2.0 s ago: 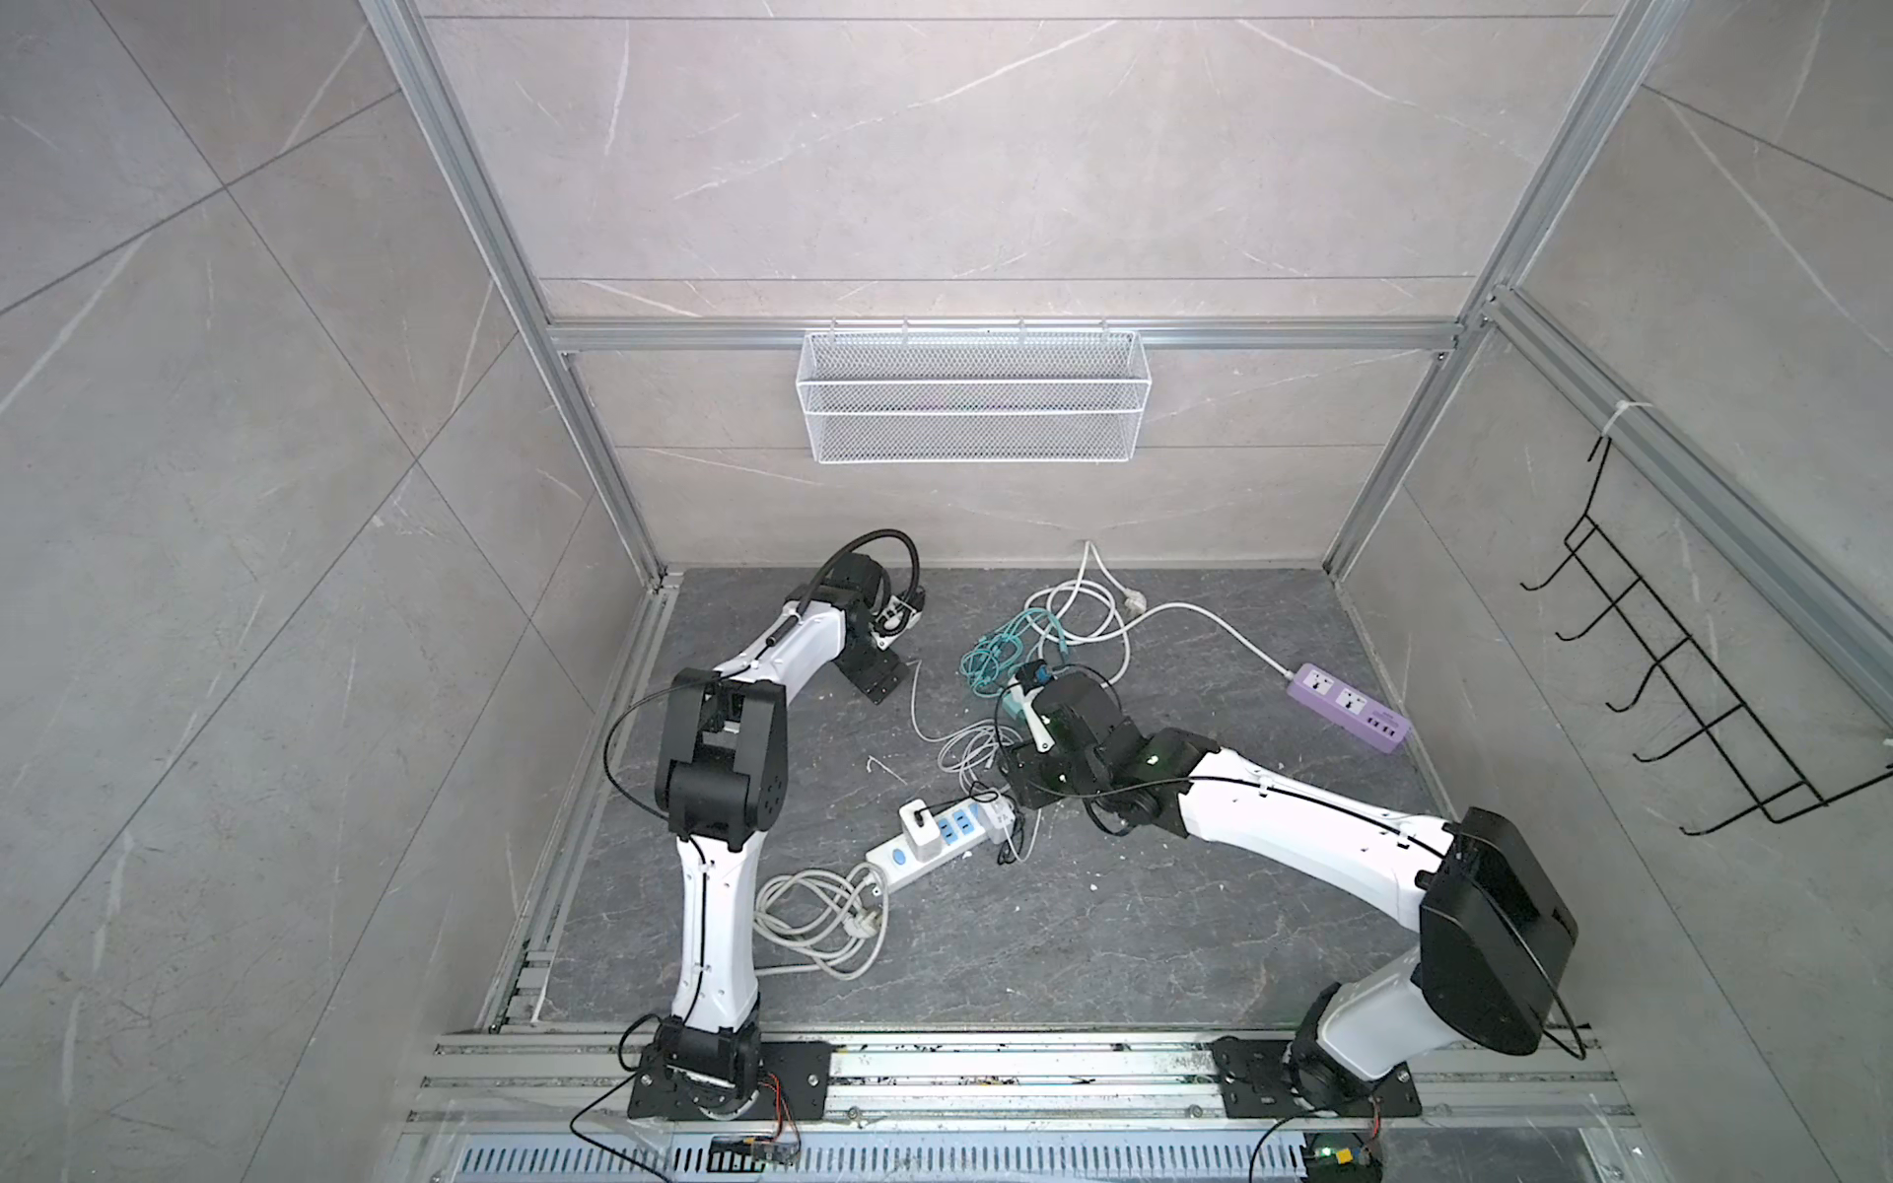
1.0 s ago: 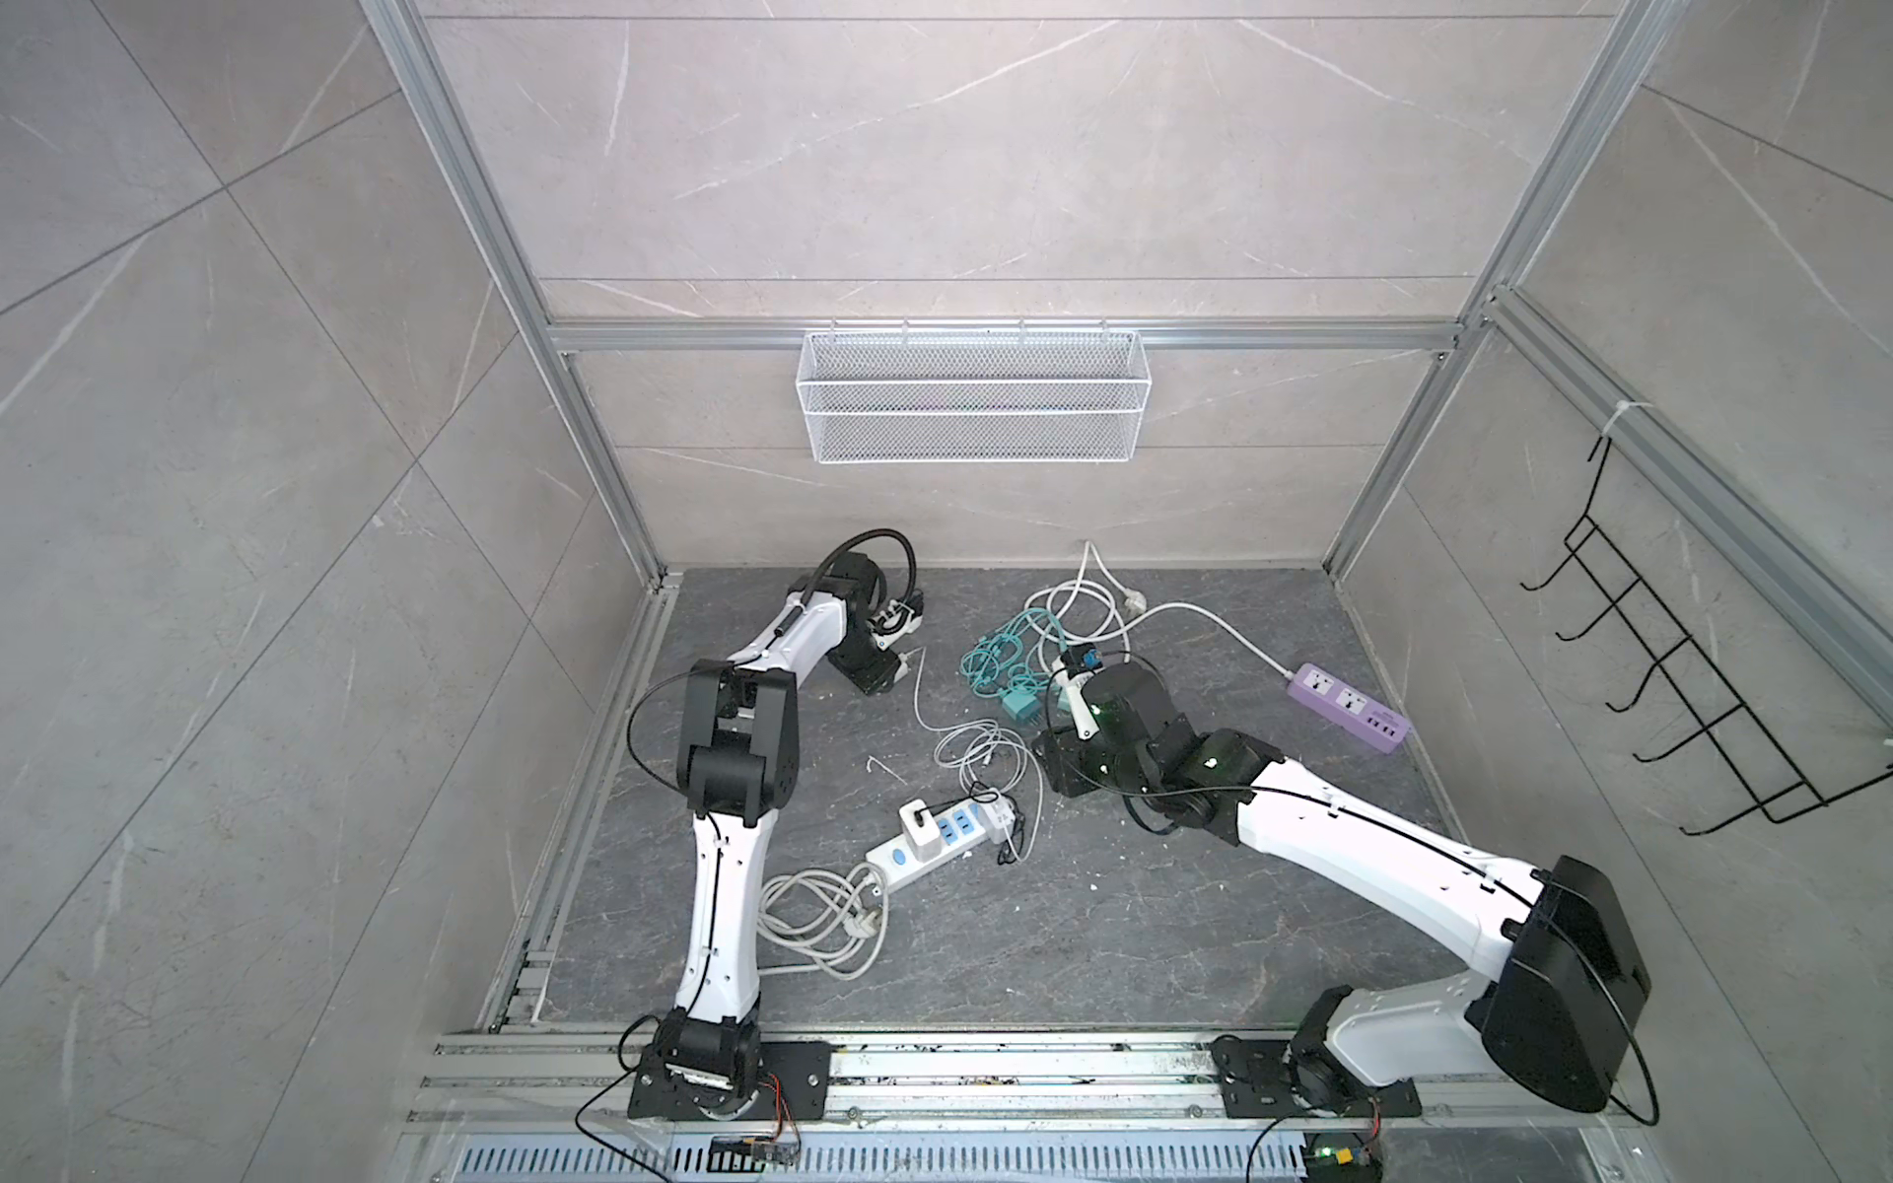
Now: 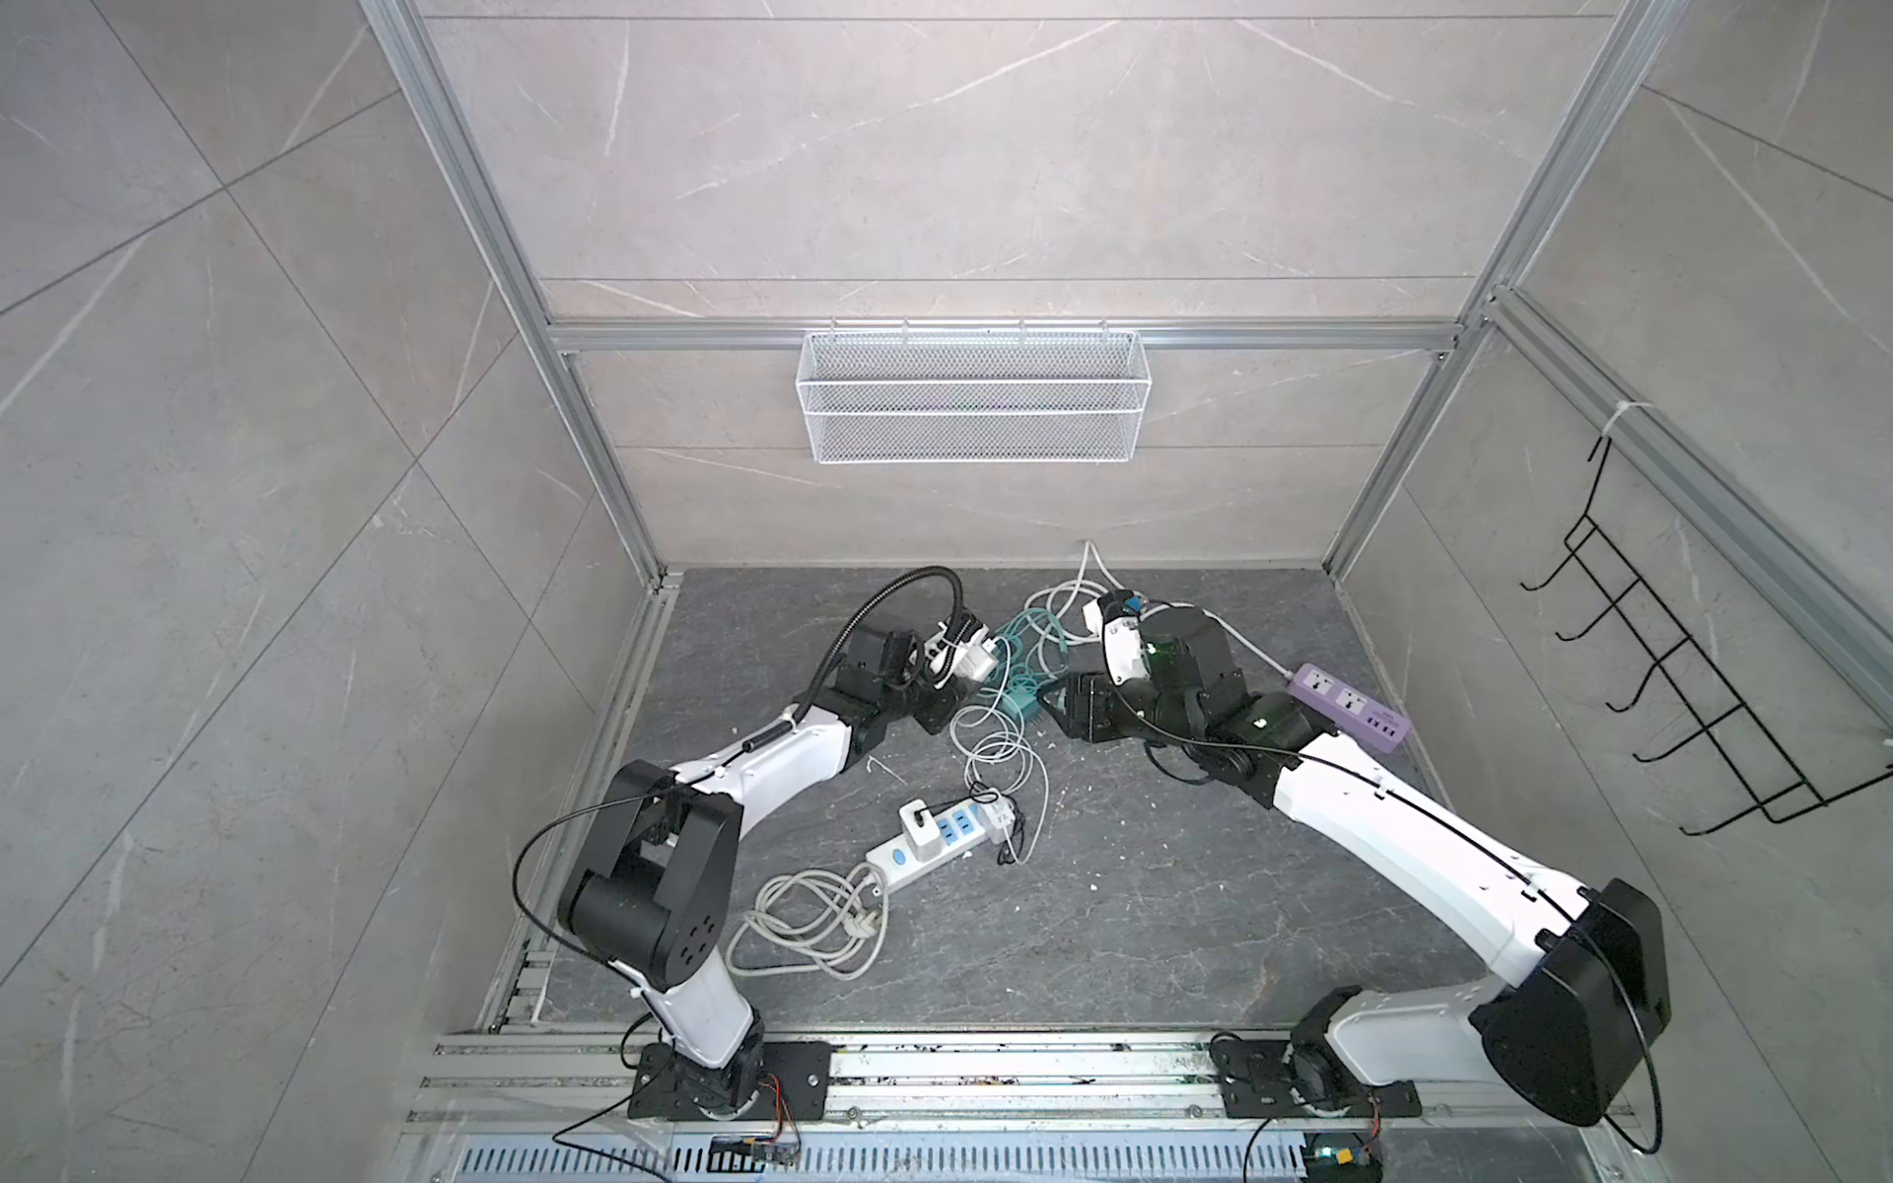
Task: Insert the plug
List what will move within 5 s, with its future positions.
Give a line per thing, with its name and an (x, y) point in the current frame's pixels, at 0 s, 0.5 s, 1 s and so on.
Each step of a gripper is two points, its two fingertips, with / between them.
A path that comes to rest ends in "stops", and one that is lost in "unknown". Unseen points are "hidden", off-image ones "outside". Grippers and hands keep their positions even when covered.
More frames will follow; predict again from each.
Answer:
white charger with thin cable: (973, 662) (994, 686) (994, 689) (991, 694) (1003, 700) (1026, 726) (1052, 762) (1060, 795) (1026, 810) (986, 800) (974, 796)
robot's left gripper: (957, 662)/(979, 683) (974, 682)/(995, 708) (974, 686)/(995, 713) (978, 685)/(998, 713) (963, 669)/(1010, 729) (945, 671)/(993, 725) (937, 728)/(980, 778) (932, 753)/(968, 796) (922, 747)/(957, 783) (916, 736)/(955, 765) (908, 723)/(961, 752)
robot's right gripper: (1038, 696)/(1072, 693) (1017, 665)/(1051, 664) (995, 668)/(1024, 667) (987, 684)/(1005, 684) (995, 692)/(1010, 691) (1029, 691)/(1045, 687) (1054, 742)/(1071, 736) (1067, 781)/(1083, 773) (1016, 810)/(1032, 799) (977, 796)/(993, 785) (967, 796)/(983, 785)

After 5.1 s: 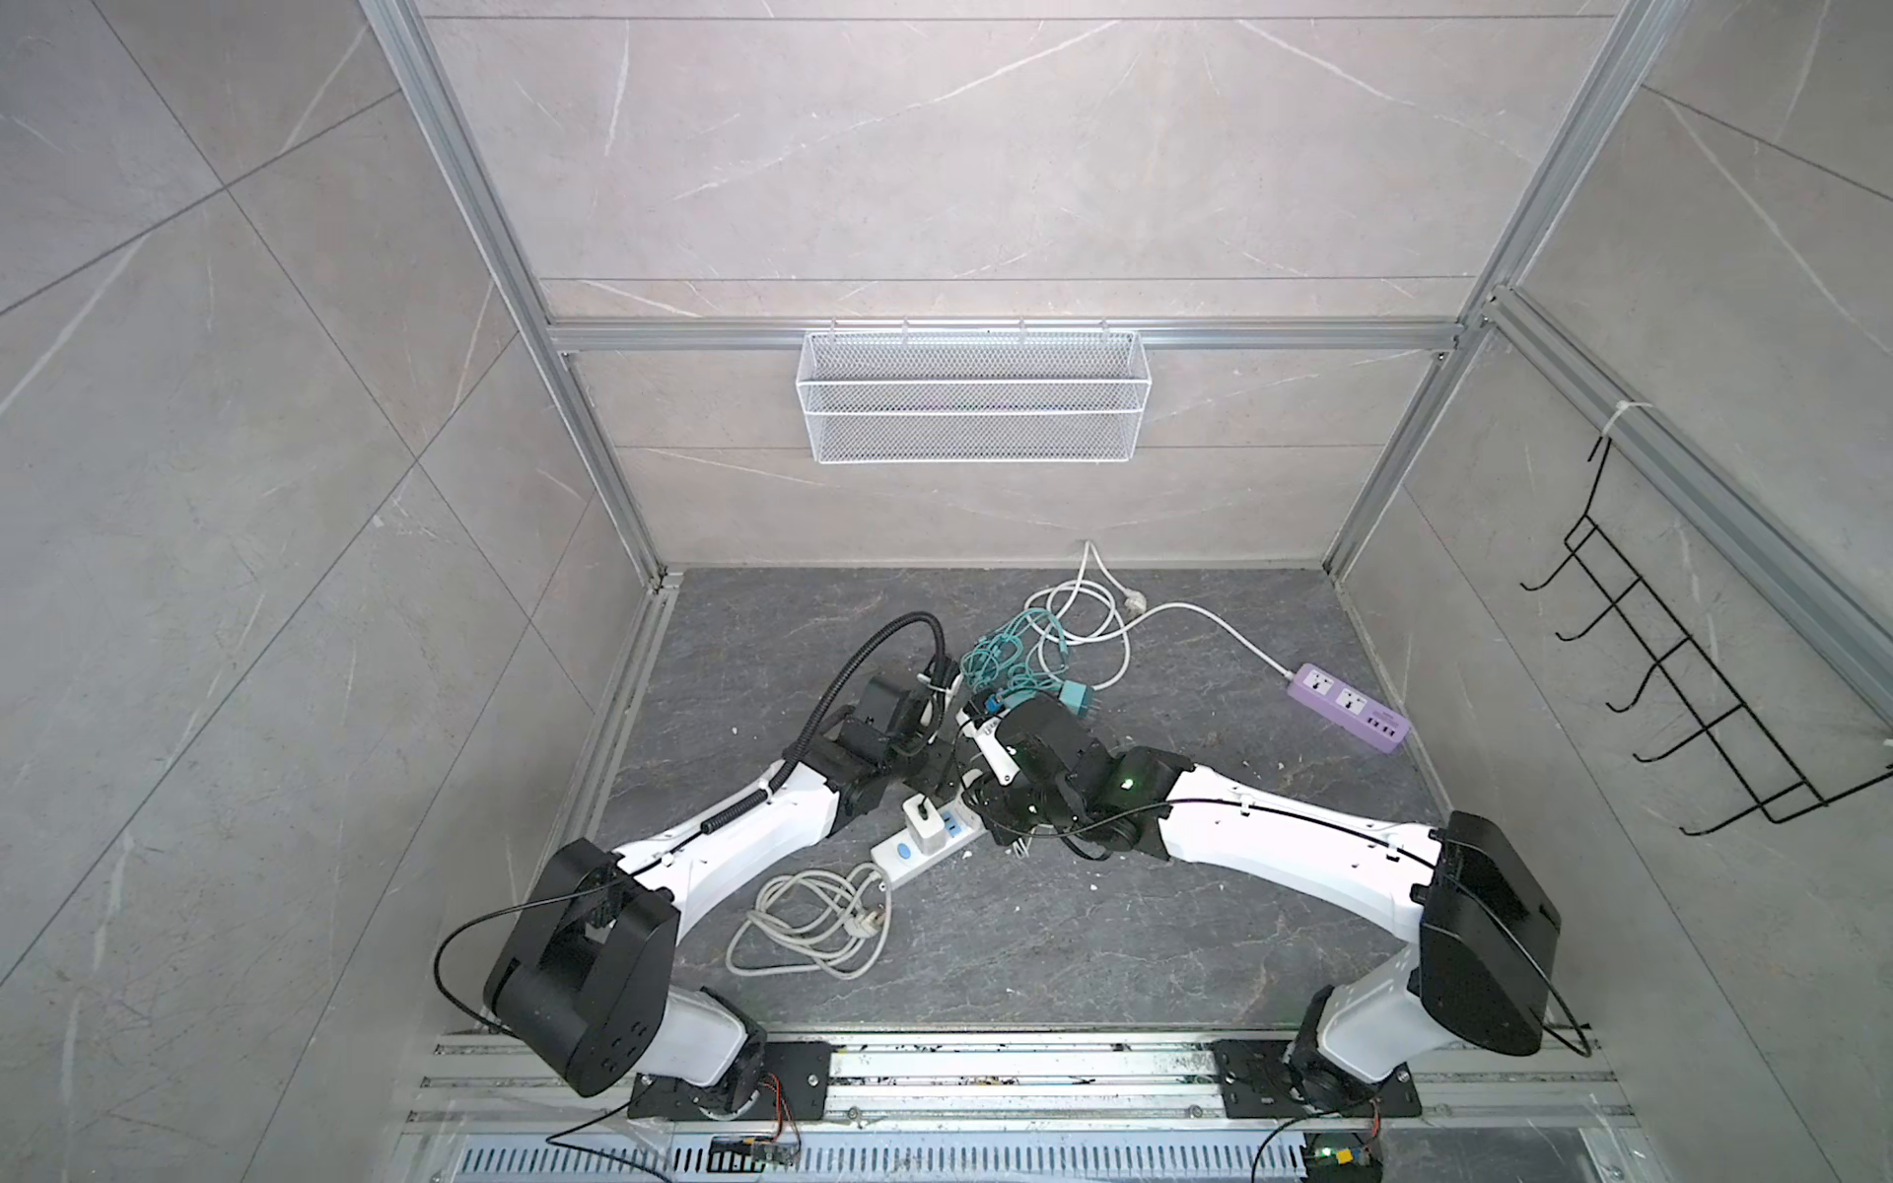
white power strip: (943, 834) (943, 834) (943, 834) (943, 834) (943, 834) (943, 834) (943, 834) (938, 831) (910, 814) (865, 772) (843, 745)
white adapter with black cable: (923, 819) (923, 819) (923, 819) (923, 819) (923, 819) (923, 819) (923, 819) (918, 816) (894, 801) (851, 760) (826, 733)
robot's left gripper: (909, 722)/(965, 752) (907, 717)/(970, 748) (888, 710)/(955, 737) (827, 693)/(901, 699) (807, 697)/(882, 697) (802, 698)/(876, 697) (798, 702)/(873, 700) (793, 702)/(868, 699) (747, 715)/(822, 698) (707, 722)/(781, 692) (699, 730)/(773, 697)
robot's right gripper: (966, 798)/(982, 787) (962, 797)/(978, 788) (960, 790)/(977, 781) (956, 799)/(973, 789) (957, 796)/(974, 786) (957, 795)/(974, 785) (955, 796)/(972, 786) (952, 799)/(969, 790) (935, 789)/(952, 780) (877, 739)/(893, 731) (849, 706)/(865, 697)

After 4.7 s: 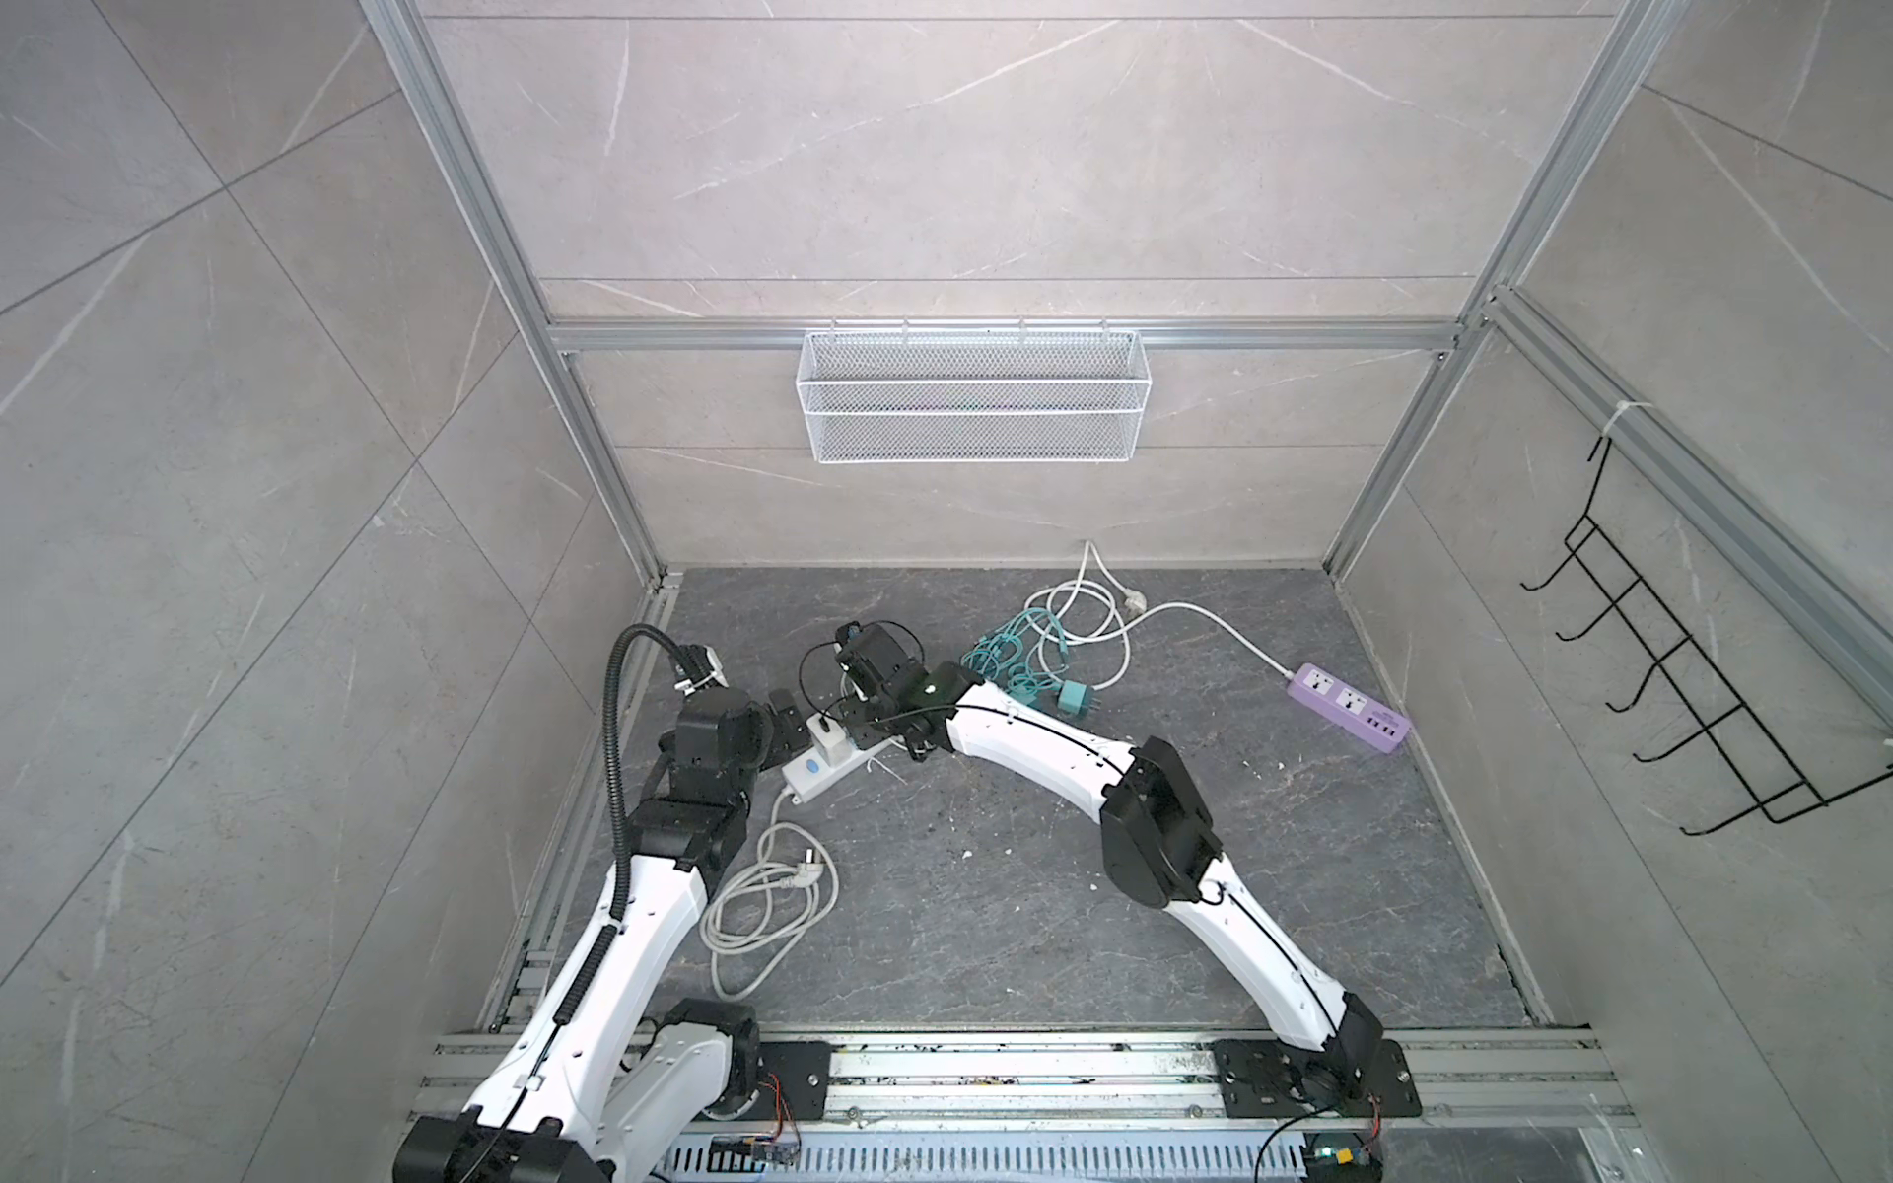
white adapter with black cable: (828, 736) (825, 731) (823, 727) (825, 725) (840, 716) (855, 707) (855, 707) hidden hidden hidden hidden
robot's left gripper: (704, 727)/(779, 695) (702, 733)/(776, 701) (715, 737)/(787, 707) (723, 736)/(794, 707) (729, 738)/(799, 709) (728, 719)/(799, 692) (767, 686)/(838, 664) (872, 674)/(943, 674) (925, 659)/(992, 667) (952, 658)/(1015, 671) (958, 650)/(1021, 664)
robot's right gripper: (856, 716)/(873, 707) (845, 709)/(866, 699) (844, 725)/(872, 710) (859, 738)/(887, 723) (864, 740)/(894, 725) (921, 759)/(956, 741) (1059, 717)/(1097, 713) (1126, 688)/(1166, 694) (1230, 678)/(1269, 701) (1266, 684)/(1302, 711) (1167, 654)/(1200, 670)

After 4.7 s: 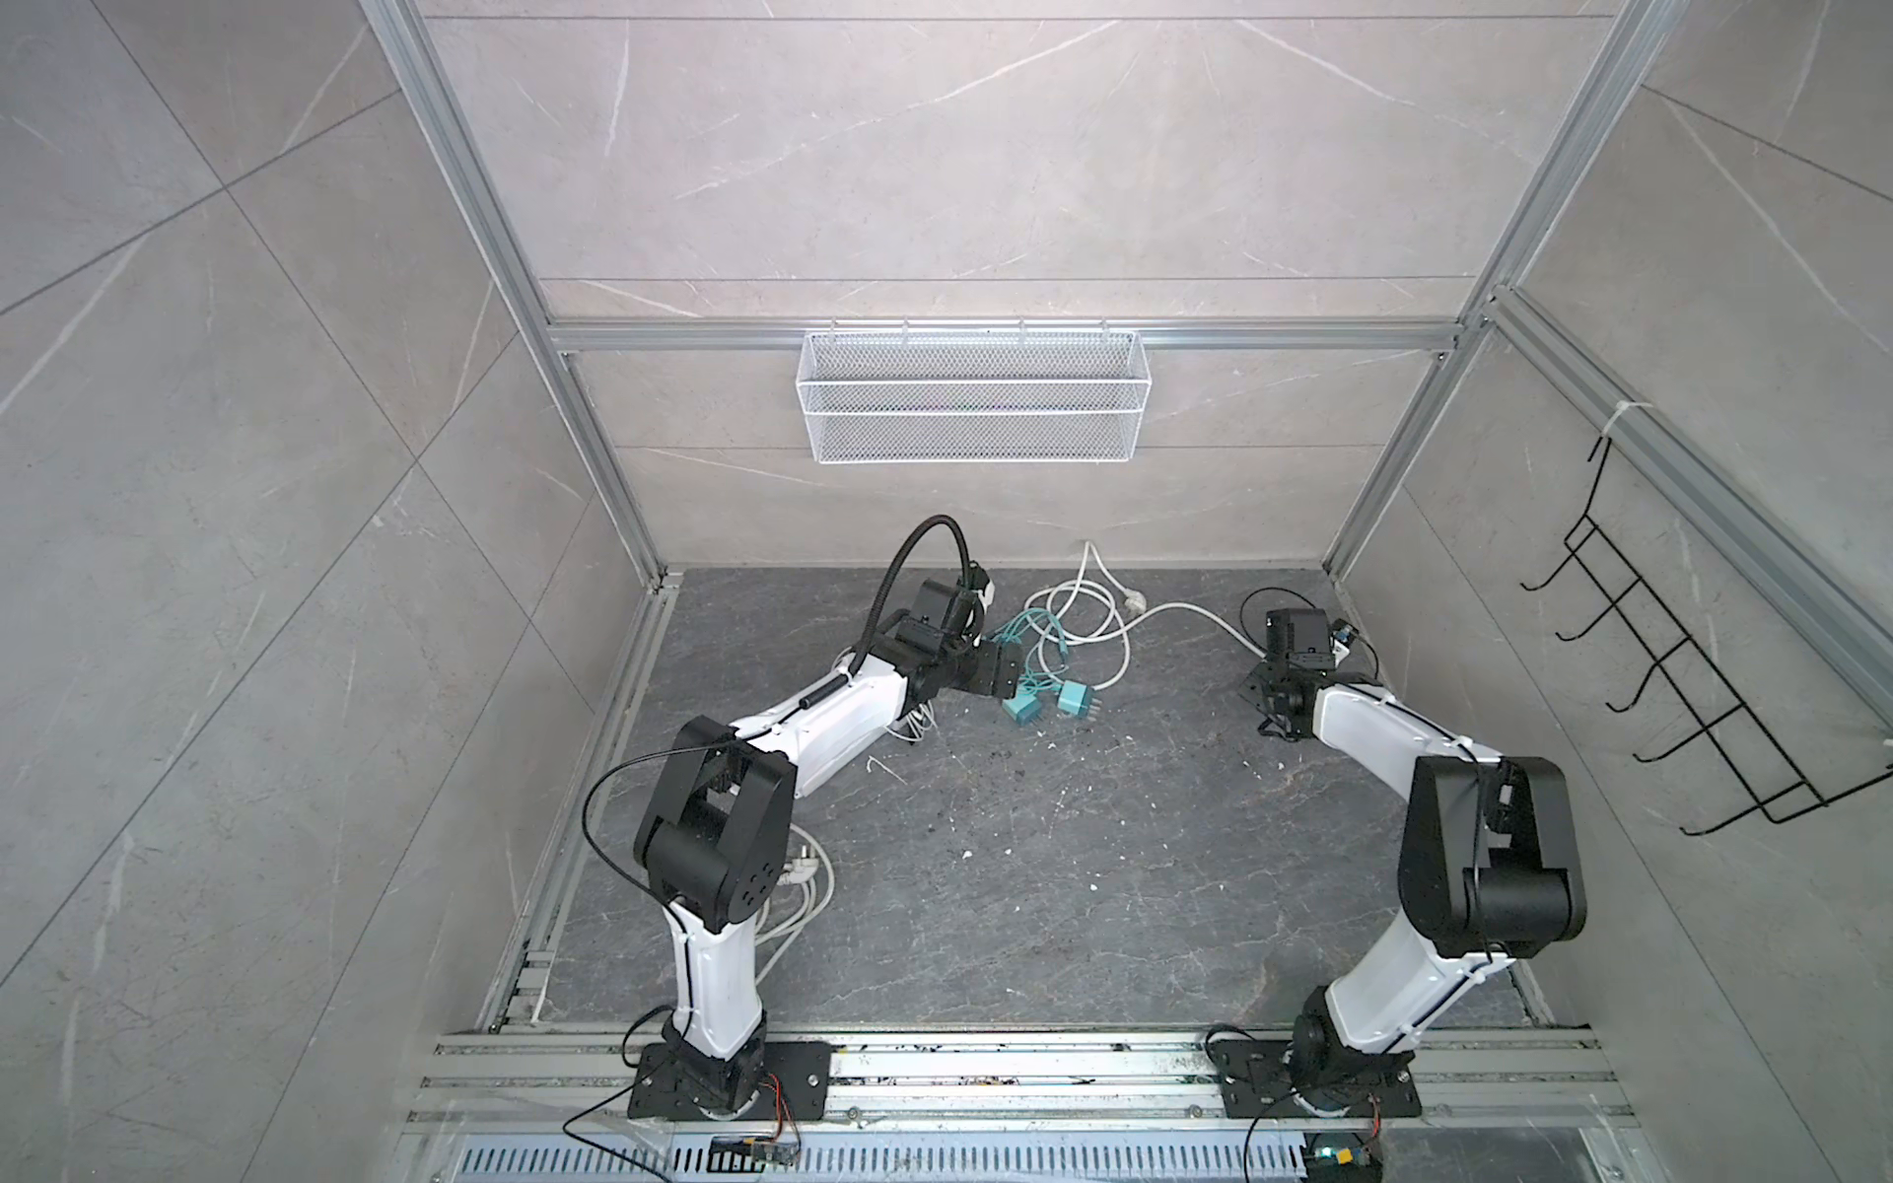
white charger with thin cable: hidden hidden hidden hidden hidden hidden (884, 695) (874, 687) (874, 689) (865, 682) (837, 665)
teal charger: (1021, 704) (1021, 704) (1021, 704) (1015, 711) (988, 729) (961, 739) hidden hidden (909, 728) stops
teal charger: (1071, 698) (1071, 698) (1071, 698) (1071, 713) (1041, 770) (961, 830) (895, 843) (876, 840) stops
robot's left gripper: (959, 648)/(1022, 662) (954, 653)/(1017, 668) (936, 667)/(1000, 684) (916, 683)/(980, 700) (889, 690)/(956, 706) (861, 717)/(932, 730) (801, 736)/(873, 734) (773, 747)/(844, 735) (781, 769)/(849, 756) (781, 762)/(847, 747) (762, 753)/(823, 727)
robot's right gripper: (1261, 684)/(1295, 709) (1127, 644)/(1158, 656) (1107, 664)/(1130, 670) (1123, 680)/(1126, 681) (1120, 746)/(1123, 747) (1016, 823)/(1019, 823) (947, 809)/(950, 809) (927, 799)/(938, 799) (953, 778)/(983, 781) (1076, 712)/(1106, 722) (1166, 712)/(1195, 725)

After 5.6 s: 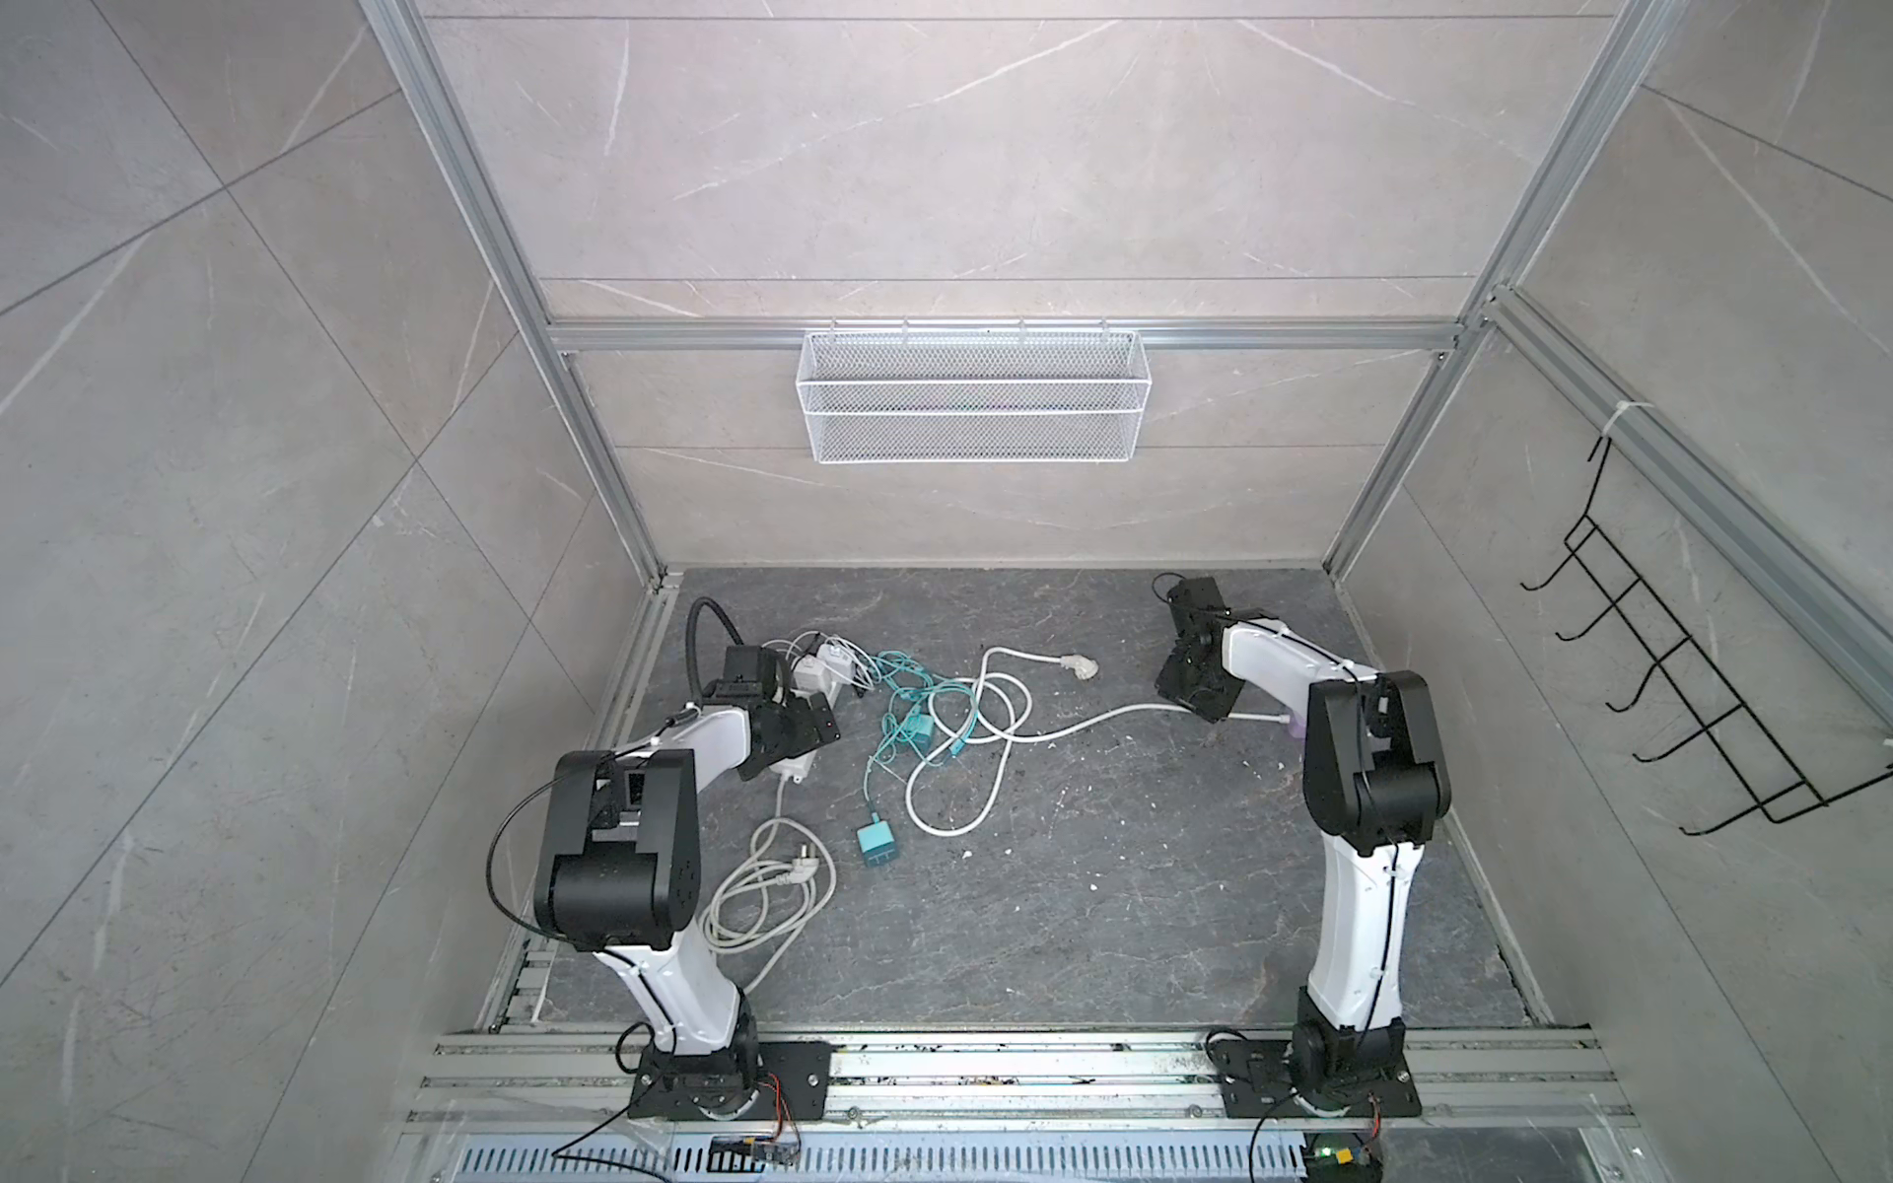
purple power strip: (1346, 716) (1346, 716) hidden hidden (1335, 717) hidden hidden (1254, 739) hidden (1246, 741) (1226, 744)
robot's left gripper: (774, 750)/(833, 723) (780, 734)/(839, 708) (778, 712)/(837, 686) (778, 710)/(838, 684) (780, 710)/(840, 683) (798, 706)/(855, 683) (873, 709)/(933, 709) (937, 710)/(994, 725) (1031, 748)/(1069, 779) (1046, 754)/(1068, 773) (1050, 768)/(1063, 781)
robot's right gripper: (1176, 697)/(1203, 711) (1173, 705)/(1192, 714) (1146, 710)/(1168, 720) (1128, 679)/(1152, 690) (1132, 703)/(1148, 709) (1062, 770)/(1079, 774) (1040, 774)/(1067, 781) (1177, 718)/(1210, 732) (1222, 738)/(1256, 755) (1251, 752)/(1284, 772) (1261, 746)/(1294, 768)

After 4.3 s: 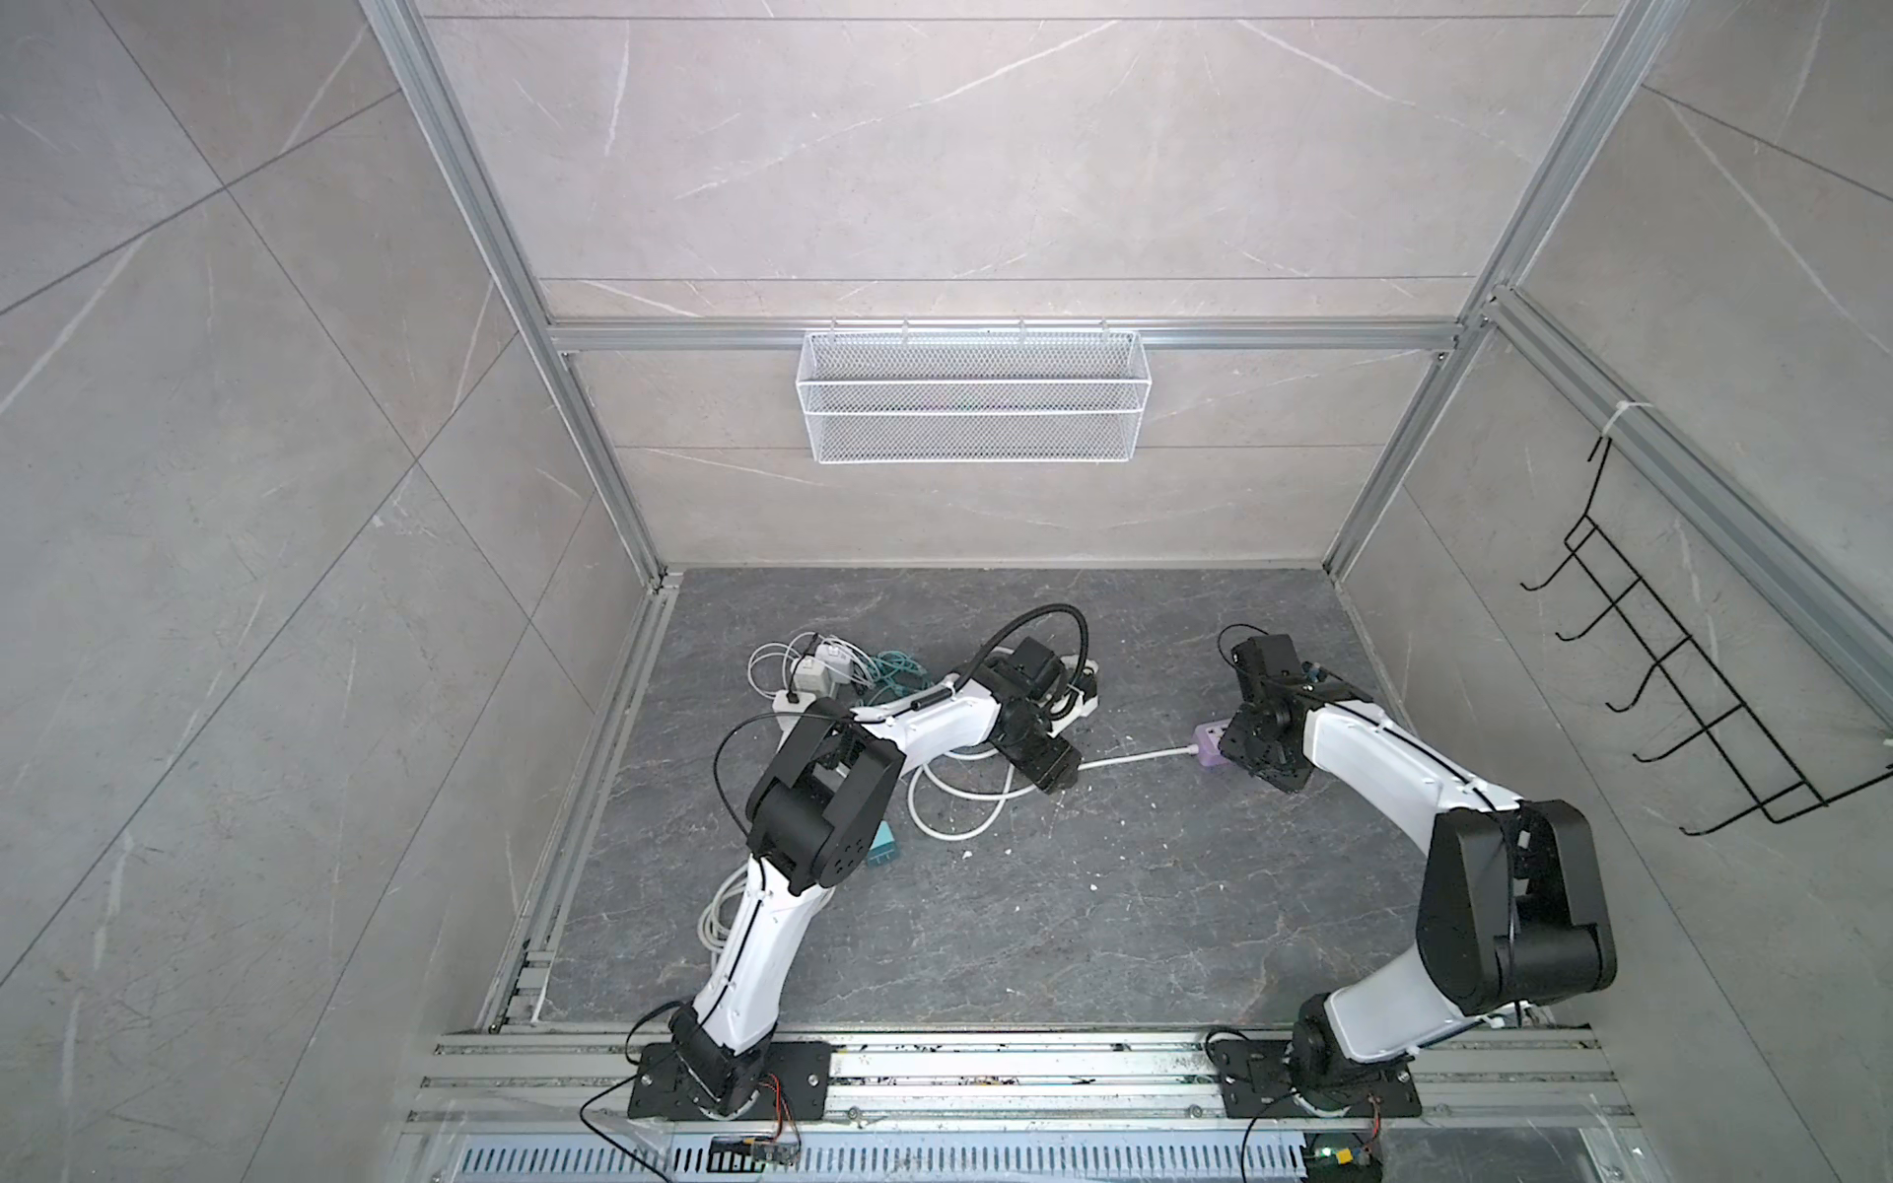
purple power strip: (1254, 739) (1234, 742) (1215, 745) (1195, 748) (1167, 752) (1139, 766) (1116, 790) stops
robot's left gripper: (1045, 752)/(1075, 779) (1051, 762)/(1064, 774) (1053, 781)/(1053, 782) (995, 810)/(996, 811) (953, 823)/(964, 827) (917, 797)/(965, 810) (836, 788)/(892, 786) (821, 826)/(852, 820) (809, 825)/(843, 819) (828, 824)/(869, 815) (834, 831)/(864, 824)
robot's right gripper: (1244, 751)/(1278, 770) (1257, 749)/(1292, 771) (1263, 741)/(1294, 764) (1254, 733)/(1283, 756) (1203, 710)/(1231, 732) (1163, 728)/(1191, 748) (1157, 753)/(1189, 771) (1164, 738)/(1196, 755) stops

